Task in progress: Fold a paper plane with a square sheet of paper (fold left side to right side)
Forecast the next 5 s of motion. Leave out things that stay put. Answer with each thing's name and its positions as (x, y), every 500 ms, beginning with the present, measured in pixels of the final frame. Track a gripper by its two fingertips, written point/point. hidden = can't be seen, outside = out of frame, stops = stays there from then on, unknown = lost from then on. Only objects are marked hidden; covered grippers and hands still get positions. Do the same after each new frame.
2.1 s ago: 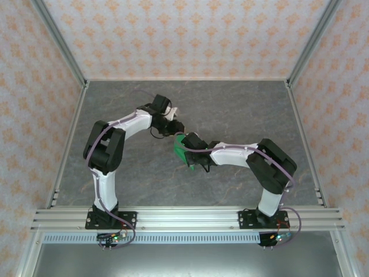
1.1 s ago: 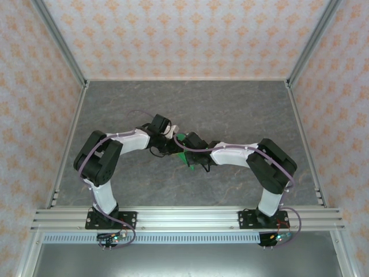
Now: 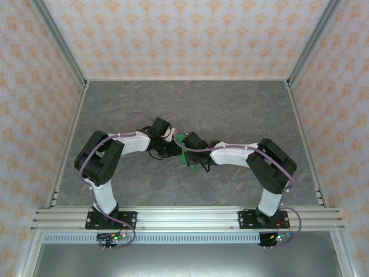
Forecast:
robot's left gripper: (179, 154)/(181, 154) (178, 154)/(181, 154) (178, 154)/(181, 154) (178, 154)/(181, 154) (178, 154)/(181, 154) (178, 154)/(181, 154) (178, 155)/(181, 154) (178, 155)/(181, 154) (178, 155)/(180, 154) (177, 155)/(180, 154) (175, 146)/(180, 146)
robot's right gripper: (192, 156)/(192, 156) (190, 150)/(198, 147) (185, 160)/(187, 159) (185, 163)/(187, 163) (186, 165)/(188, 164) (187, 166)/(189, 166) (189, 167)/(191, 167) (196, 172)/(198, 172) (187, 163)/(188, 163) (189, 167)/(190, 167) (190, 167)/(191, 167)

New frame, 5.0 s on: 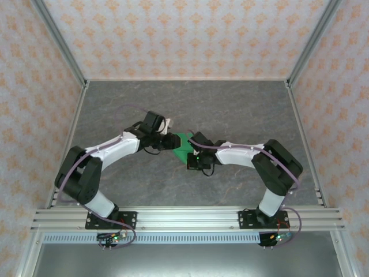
robot's left gripper: (174, 145)/(180, 144) (173, 151)/(178, 151) (183, 160)/(186, 159) (186, 159)/(189, 159) (186, 159)/(188, 159) (184, 159)/(186, 159) (177, 154)/(179, 153) (167, 144)/(170, 144) (181, 157)/(184, 157) stops
robot's right gripper: (190, 167)/(191, 167) (190, 167)/(191, 167) (190, 167)/(191, 167) (190, 167)/(191, 167) (190, 167)/(191, 167) (190, 167)/(191, 167) (190, 167)/(191, 167) (190, 167)/(191, 167) (190, 167)/(191, 167) (192, 167)/(192, 167) (183, 164)/(184, 164)

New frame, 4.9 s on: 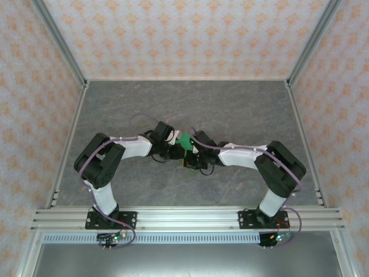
robot's left gripper: (182, 156)/(184, 156) (181, 156)/(184, 156) (182, 156)/(184, 156) (179, 149)/(186, 149) (169, 150)/(178, 147) (177, 145)/(183, 143) (180, 139)/(185, 136) (180, 137)/(185, 134) (178, 139)/(184, 135) (168, 134)/(176, 130) (164, 148)/(169, 145)
robot's right gripper: (185, 165)/(185, 165) (185, 165)/(185, 165) (197, 169)/(197, 169) (201, 162)/(208, 163) (192, 153)/(204, 152) (196, 153)/(209, 150) (183, 162)/(194, 156) (185, 160)/(193, 155) (187, 159)/(191, 157) stops

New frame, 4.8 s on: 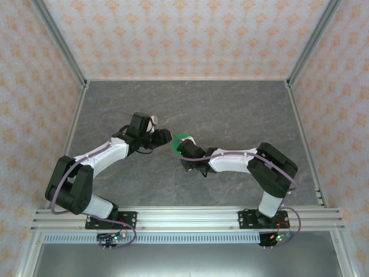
robot's left gripper: (163, 141)/(171, 138) (170, 151)/(175, 149) (175, 152)/(180, 150) stops

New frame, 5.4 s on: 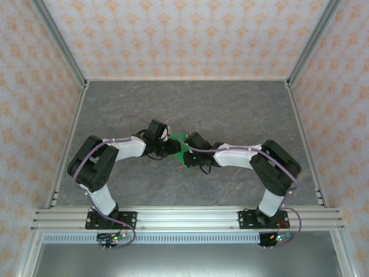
robot's left gripper: (175, 152)/(180, 150) (175, 151)/(179, 150) (175, 151)/(179, 150) (170, 152)/(174, 151) (168, 155)/(173, 154) (170, 152)/(177, 149) (173, 148)/(180, 145) stops
robot's right gripper: (186, 160)/(189, 159) (184, 159)/(189, 158) (184, 157)/(188, 156) (183, 158)/(185, 157) (181, 159)/(182, 159) (179, 157)/(180, 157) (179, 158)/(180, 158) (179, 158)/(180, 158) (178, 158)/(180, 158) (177, 158)/(180, 158) (178, 156)/(182, 156)

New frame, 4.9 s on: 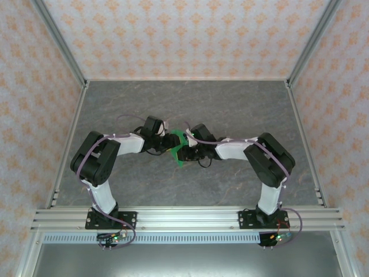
robot's right gripper: (178, 157)/(182, 157) (187, 146)/(192, 146) (184, 142)/(189, 143) (181, 141)/(185, 142) (183, 143)/(183, 143) (186, 143)/(186, 143) stops

